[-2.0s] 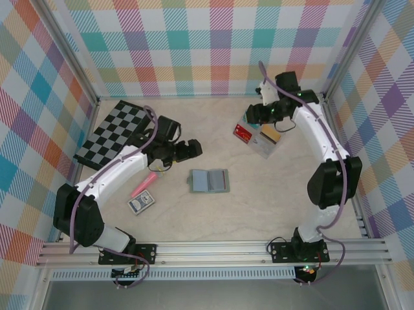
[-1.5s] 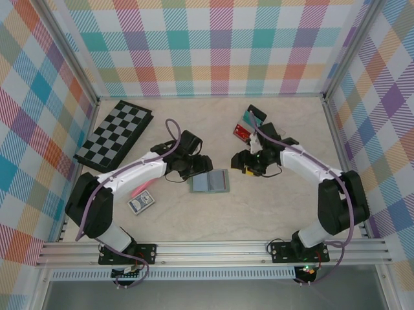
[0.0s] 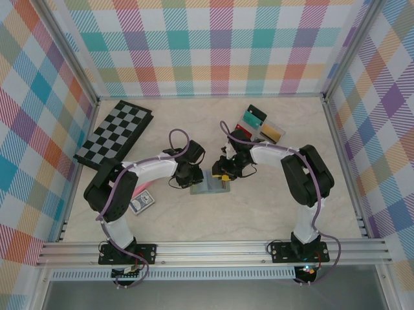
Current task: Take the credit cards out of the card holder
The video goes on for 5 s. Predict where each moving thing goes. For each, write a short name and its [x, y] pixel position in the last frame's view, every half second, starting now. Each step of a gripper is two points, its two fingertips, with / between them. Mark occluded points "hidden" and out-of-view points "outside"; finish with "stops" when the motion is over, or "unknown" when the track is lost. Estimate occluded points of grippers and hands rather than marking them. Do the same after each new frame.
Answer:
robot's left gripper: [198, 180]/[202, 178] [199, 180]/[202, 179] [199, 180]/[202, 179] [199, 180]/[201, 179] [199, 180]/[202, 179] [196, 180]/[199, 178] [193, 180]/[197, 178] [186, 175]/[189, 173] [192, 169]/[196, 167] [198, 174]/[200, 173] [198, 178]/[198, 178]
robot's right gripper: [213, 175]/[219, 177] [211, 175]/[217, 177] [212, 174]/[217, 176] [218, 175]/[224, 176] [217, 176]/[220, 177] [208, 173]/[212, 174] [203, 171]/[208, 174] [201, 175]/[205, 178] [201, 167]/[209, 171] [207, 172]/[213, 174] [209, 176]/[212, 178]

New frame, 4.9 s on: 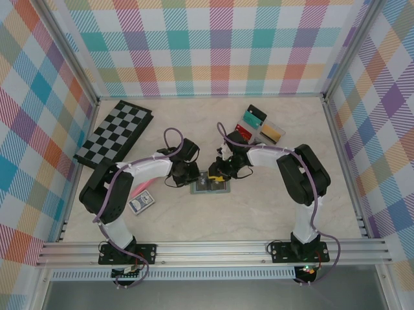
black credit card: [202, 181] [201, 181] [201, 181] [201, 181] [202, 181] [204, 181] [207, 181] [206, 181] [206, 181] [211, 172] [213, 161]
robot's left gripper: [198, 177]/[198, 177] [198, 178]/[198, 178] [198, 178]/[198, 178] [197, 178]/[198, 178] [197, 179]/[199, 178] [197, 178]/[198, 178] [201, 173]/[203, 172] [204, 178]/[205, 178] [204, 178]/[205, 178] [202, 178]/[207, 175] [193, 158]/[207, 147]
robot's right gripper: [209, 176]/[212, 178] [207, 177]/[210, 179] [206, 178]/[210, 179] [206, 179]/[209, 180] [208, 180]/[208, 180] [212, 178]/[212, 178] [215, 178]/[215, 178] [212, 177]/[212, 177] [208, 176]/[210, 177] [213, 174]/[213, 174] [218, 158]/[218, 158]

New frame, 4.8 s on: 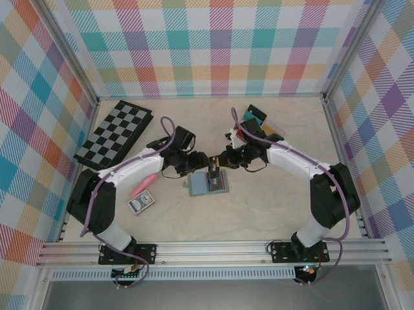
black credit card: [214, 167] [211, 152] [208, 138] [206, 130] [205, 125] [223, 115] [245, 108] [256, 108] [257, 110] stops
robot's left gripper: [198, 167]/[209, 160] [197, 149]/[207, 137] [206, 129]/[206, 127] [204, 123]/[204, 123] [202, 119]/[202, 118] [187, 143]/[198, 130] [175, 147]/[193, 136] [174, 150]/[193, 139] [177, 154]/[196, 144] [181, 155]/[199, 145] [183, 156]/[200, 145]
robot's right gripper: [218, 163]/[218, 163] [214, 145]/[214, 145] [211, 133]/[211, 133] [210, 133]/[211, 135] [208, 131]/[208, 131] [232, 109]/[232, 109] [252, 113]/[252, 113] [264, 110]/[264, 110] [263, 113]/[263, 113] stops

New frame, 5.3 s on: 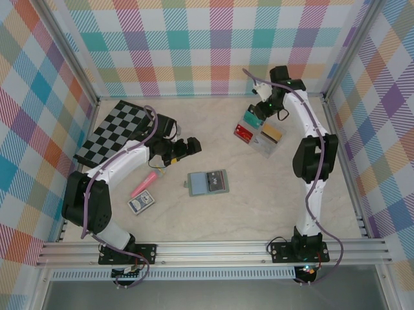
robot's left gripper: [183, 156]/[200, 145] [189, 163]/[205, 154] [207, 174]/[214, 170] [209, 176]/[213, 174] [210, 178]/[213, 176] [209, 180]/[212, 178] [209, 180]/[212, 178] [210, 179]/[213, 178] [210, 179]/[212, 177] [210, 178]/[210, 178] [208, 178]/[208, 178]
robot's right gripper: [260, 113]/[267, 109] [256, 129]/[266, 129] [234, 164]/[244, 167] [222, 174]/[228, 176] [218, 173]/[223, 175] [218, 175]/[222, 176] [219, 174]/[223, 175] [218, 176]/[222, 177] stops

